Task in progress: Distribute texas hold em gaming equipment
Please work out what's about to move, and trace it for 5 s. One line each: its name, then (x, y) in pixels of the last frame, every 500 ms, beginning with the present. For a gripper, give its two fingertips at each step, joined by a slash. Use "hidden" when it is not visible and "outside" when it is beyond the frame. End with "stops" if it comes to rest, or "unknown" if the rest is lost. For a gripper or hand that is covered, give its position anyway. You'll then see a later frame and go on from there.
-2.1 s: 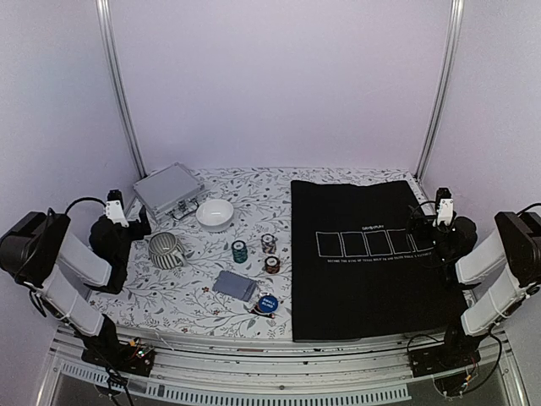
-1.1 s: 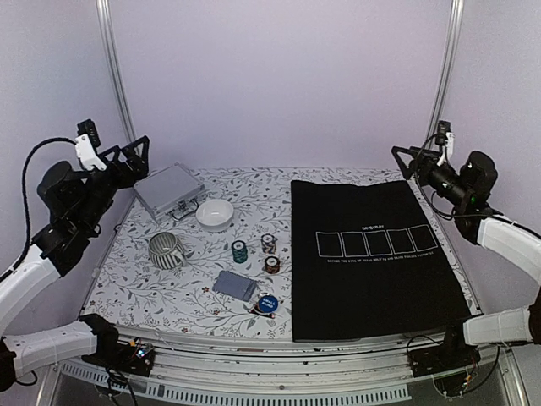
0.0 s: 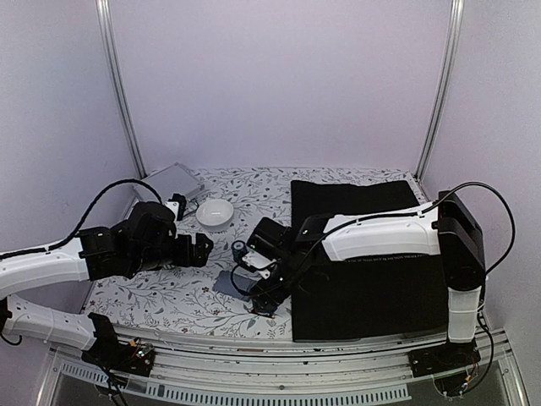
blue small blind button: (268, 304) hidden (263, 309) hidden hidden hidden hidden hidden hidden hidden (353, 234)
robot's left gripper: (180, 242)/(213, 245) (181, 242)/(213, 247) (181, 242)/(213, 247) (180, 244)/(213, 249) (181, 245)/(213, 250) (181, 244)/(213, 249) (181, 244)/(214, 250) (183, 245)/(216, 251) (200, 262)/(226, 265) (211, 266)/(239, 273) (239, 294)/(259, 302)
robot's right gripper: (256, 310)/(275, 292) (258, 313)/(272, 298) (261, 309)/(271, 299) (254, 313)/(267, 298) (253, 312)/(267, 296) (257, 314)/(270, 299) (258, 313)/(269, 300) (256, 312)/(267, 299) (267, 297)/(279, 286) (320, 249)/(333, 242) (339, 242)/(353, 237)

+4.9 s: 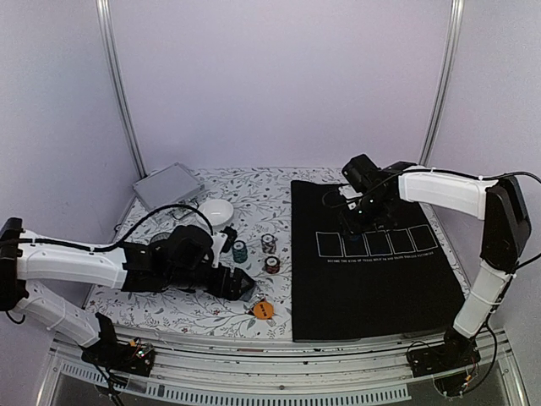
blue small blind button: (353, 234) hidden hidden hidden hidden hidden hidden (287, 302) stops
orange big blind button: (263, 310) (263, 310) hidden hidden hidden hidden hidden hidden (259, 268) (263, 265) hidden
robot's left gripper: (230, 276)/(254, 285) (253, 302)/(275, 315) (259, 299)/(278, 328) (252, 294)/(268, 318) (255, 299)/(266, 316) (251, 298)/(262, 315) (235, 292)/(246, 311) (234, 286)/(245, 305) (257, 266)/(266, 288) (266, 260)/(274, 282) (267, 260)/(274, 283)
robot's right gripper: (343, 235)/(357, 230) (313, 269)/(326, 261) (328, 229)/(341, 223) (333, 236)/(346, 230) (328, 244)/(341, 237) (296, 276)/(308, 267) (286, 299)/(298, 289) (285, 302)/(303, 287) (283, 266)/(298, 261) (268, 270)/(275, 271) (266, 273)/(269, 274)

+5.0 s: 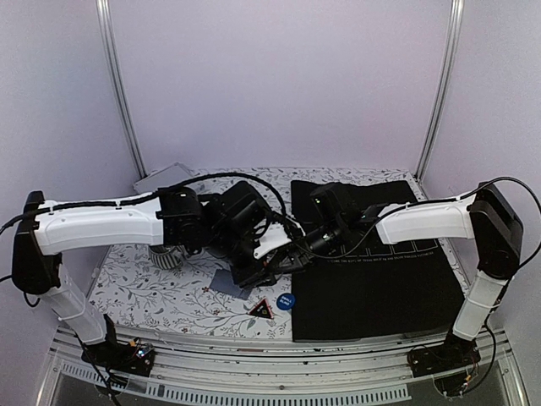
orange big blind button: hidden (264, 271) (264, 264) (265, 258) (266, 255) (261, 251) (254, 250) (252, 246) (252, 246) (262, 247) (275, 249)
clear dealer button: hidden hidden (275, 266) (274, 254) (275, 250) (295, 240) (364, 253) (377, 277) (381, 289) stops
robot's left gripper: (267, 260)/(274, 283) (266, 253)/(279, 288) (235, 242)/(243, 252) (253, 260)/(258, 265) (261, 262)/(261, 263) (254, 253)/(254, 254) (249, 256)/(249, 256) (251, 257)/(252, 257) (245, 252)/(245, 252) (259, 257)/(259, 257) (268, 255)/(268, 256)
robot's right gripper: (266, 273)/(269, 274) (268, 272)/(270, 273) (273, 263)/(274, 263) (274, 256)/(275, 256) (276, 257)/(277, 257) (294, 240)/(295, 241) (360, 249)/(361, 250) (375, 285)/(377, 287) (389, 261)/(409, 270) (299, 220)/(306, 211) (280, 241)/(279, 237)

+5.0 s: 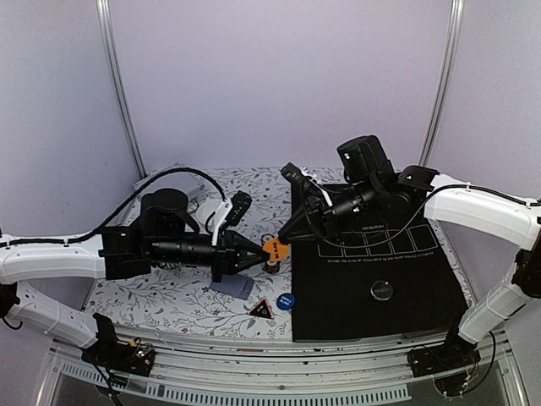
orange big blind button: (276, 250) (276, 252) (280, 250) (303, 221) (355, 190) (361, 197) (363, 201) stops
robot's left gripper: (268, 255)/(269, 256) (269, 257)/(269, 258) (263, 245)/(272, 260) (248, 236)/(268, 258) (244, 259)/(267, 277) (245, 268)/(268, 287) (241, 267)/(264, 286) (254, 297)/(265, 306) (267, 306)/(276, 312) (276, 310)/(280, 313) (276, 311)/(280, 314)
robot's right gripper: (280, 241)/(279, 238) (279, 249)/(279, 248) (281, 250)/(281, 249) (307, 215)/(308, 214) (358, 186)/(358, 187) (365, 194)/(365, 195) (372, 189)/(386, 200) (312, 226)/(322, 227) (295, 290)/(301, 291) (292, 297)/(298, 298) (287, 301)/(290, 302)

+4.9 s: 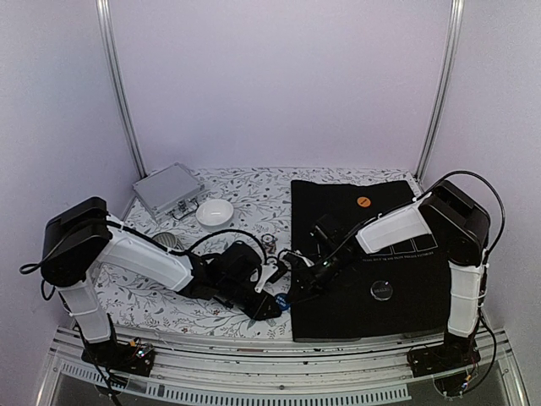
blue small blind button: (282, 301) (283, 288) (298, 252) (303, 248) (303, 250) (303, 250) (303, 250) (303, 250) (303, 250) (303, 250) hidden
robot's left gripper: (276, 311)/(280, 314) (274, 303)/(283, 311) (271, 281)/(282, 292) (256, 273)/(269, 283) (225, 257)/(252, 269) (222, 238)/(251, 248) (230, 242)/(247, 250) (234, 246)/(246, 251) (232, 245)/(244, 250) (249, 229)/(260, 238) (346, 261)/(354, 273)
robot's right gripper: (287, 301)/(290, 302) (291, 286)/(292, 287) (308, 241)/(309, 242) (309, 248)/(314, 251) (313, 228)/(327, 230) (314, 215)/(339, 216) (317, 222)/(342, 222) (317, 223)/(343, 222) (317, 223)/(343, 222) (314, 215)/(336, 217) (379, 196)/(400, 205)

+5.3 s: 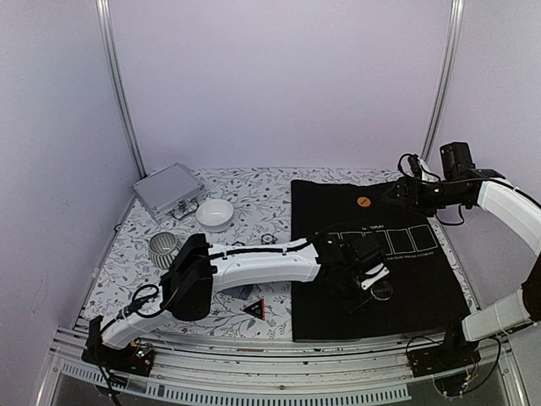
robot's left gripper: (357, 300)/(365, 311) (354, 302)/(362, 314) (354, 301)/(363, 315) (355, 291)/(369, 314) (268, 194)/(300, 210) (218, 228)/(247, 239) (228, 240)/(249, 249) (230, 245)/(248, 253) (230, 247)/(248, 255) (230, 242)/(248, 249) (231, 243)/(248, 250)

